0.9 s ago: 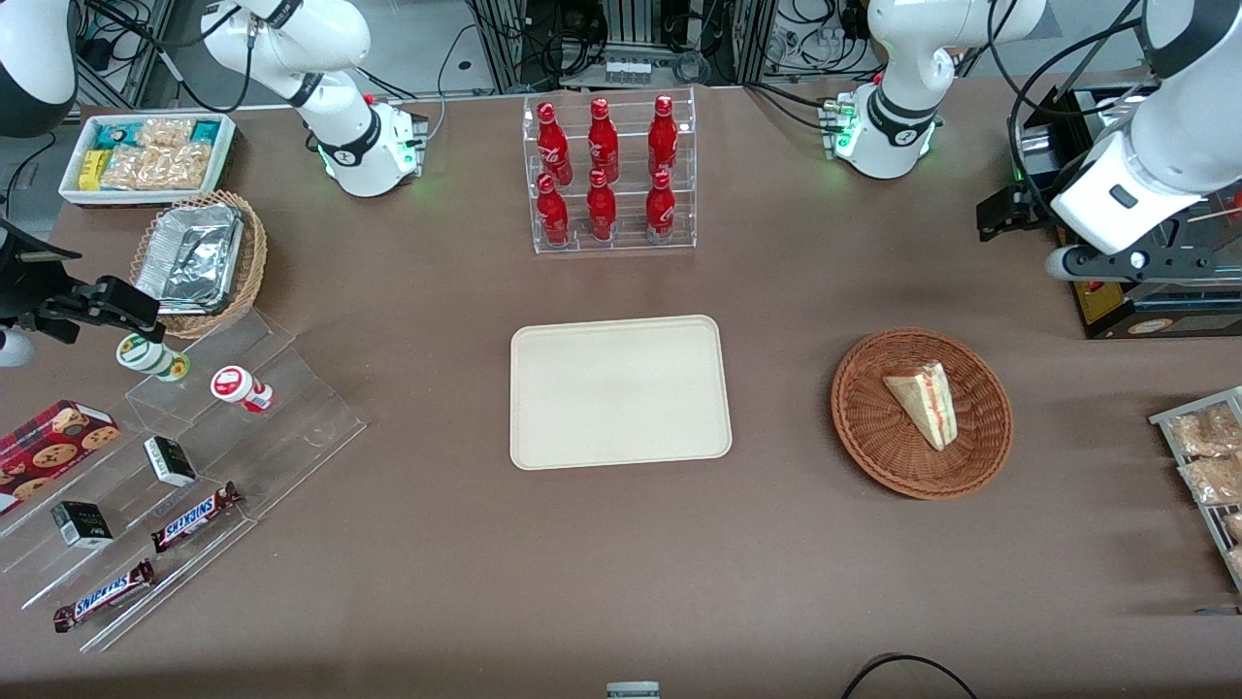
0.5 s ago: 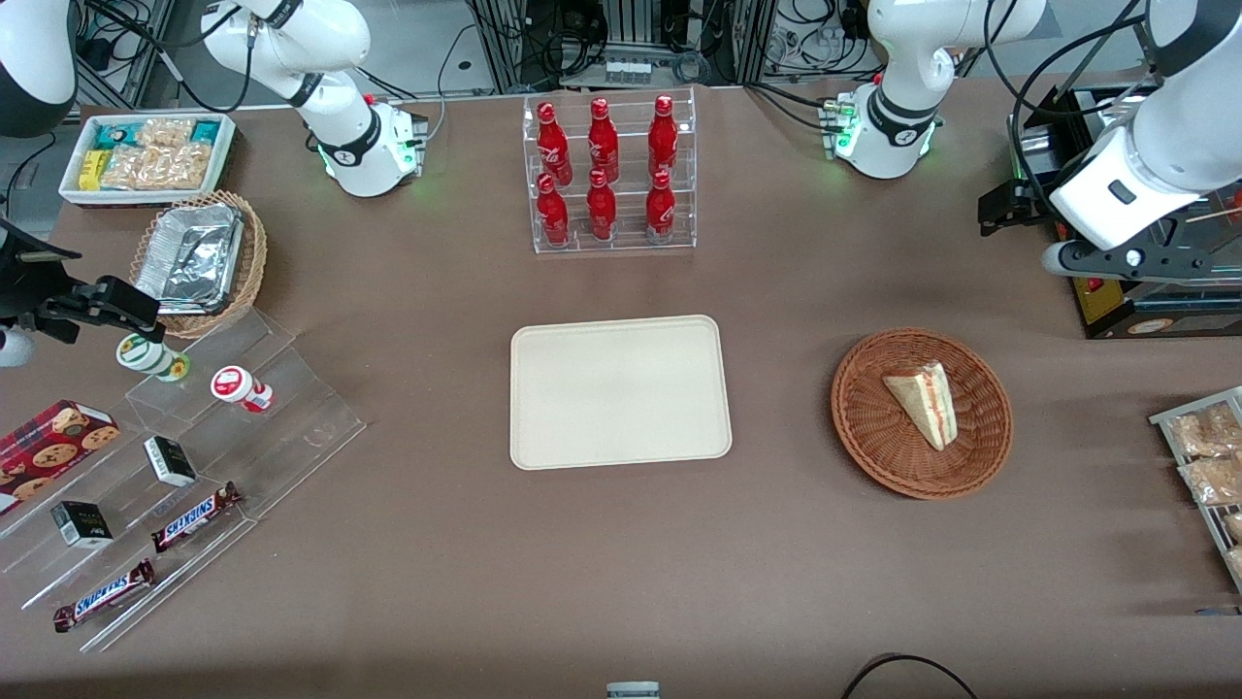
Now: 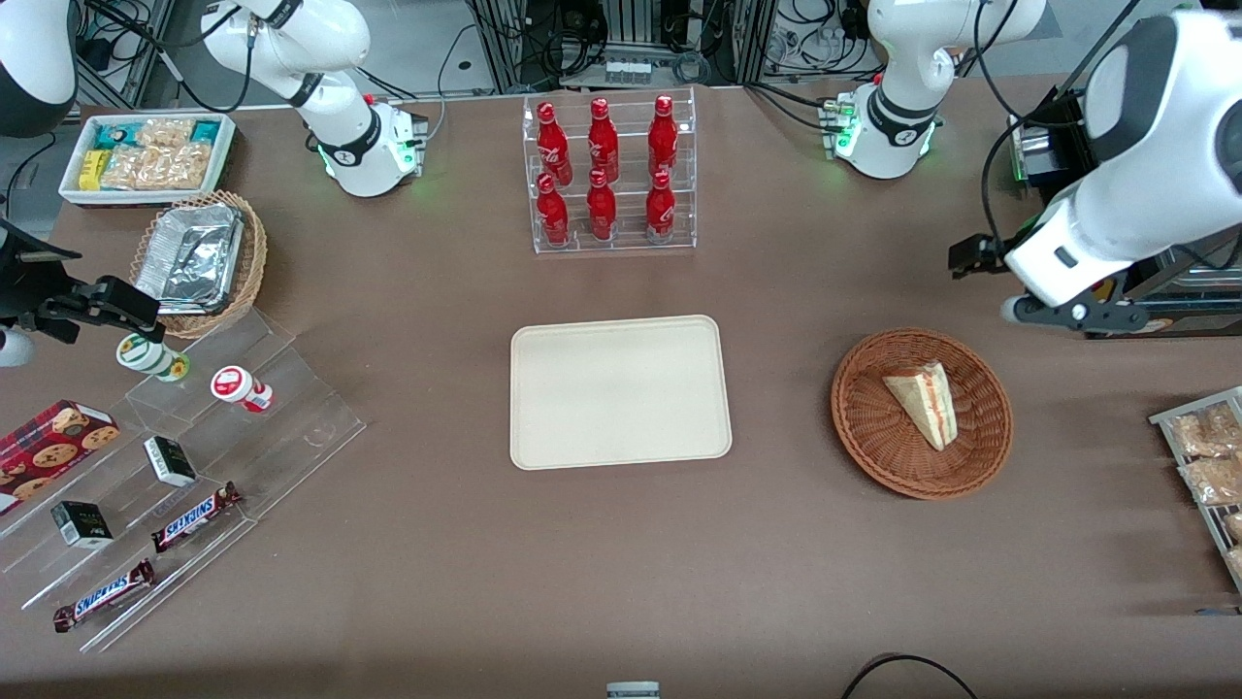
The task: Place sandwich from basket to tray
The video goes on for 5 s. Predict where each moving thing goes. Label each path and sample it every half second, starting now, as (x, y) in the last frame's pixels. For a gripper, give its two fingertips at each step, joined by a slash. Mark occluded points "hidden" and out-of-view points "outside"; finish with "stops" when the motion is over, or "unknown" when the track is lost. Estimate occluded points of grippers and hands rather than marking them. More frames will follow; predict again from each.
wrapped triangular sandwich: (926, 402) (926, 402) (926, 402) (926, 402) (926, 402) (926, 402) (926, 402) (926, 404) (910, 408) (835, 412) (723, 405)
gripper: (958, 273)/(1029, 278) (938, 325)/(1002, 328) (921, 355)/(980, 357) (927, 373)/(979, 354) (928, 387)/(969, 356) (920, 398)/(959, 366) (907, 404)/(943, 371) (913, 394)/(929, 381) (910, 389)/(920, 385) (832, 378)/(841, 376) (721, 376)/(730, 375)

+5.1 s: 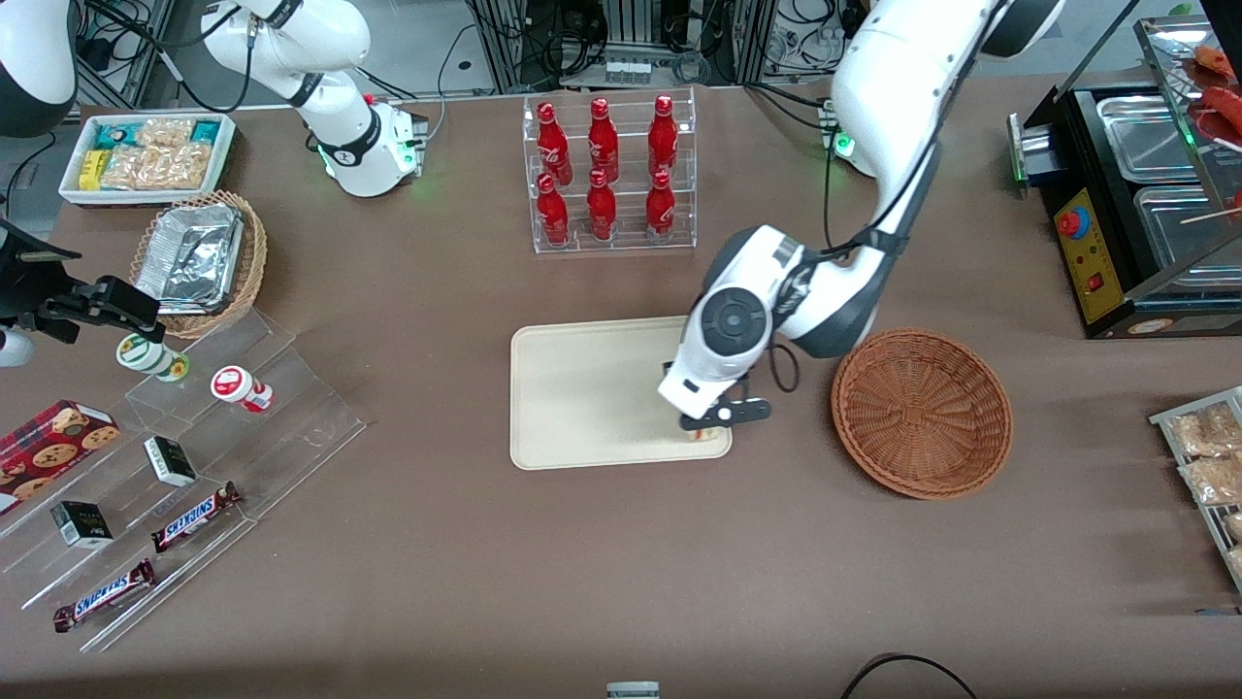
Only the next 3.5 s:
wrapped triangular sandwich: (697, 404) (652, 401) (627, 395) stops
gripper: (701, 376)/(709, 375) (643, 378)/(651, 376) (617, 371)/(625, 369) (617, 372)/(625, 369) (600, 379)/(632, 369) (594, 375)/(647, 359) (672, 378)/(732, 361) (775, 374)/(839, 366)

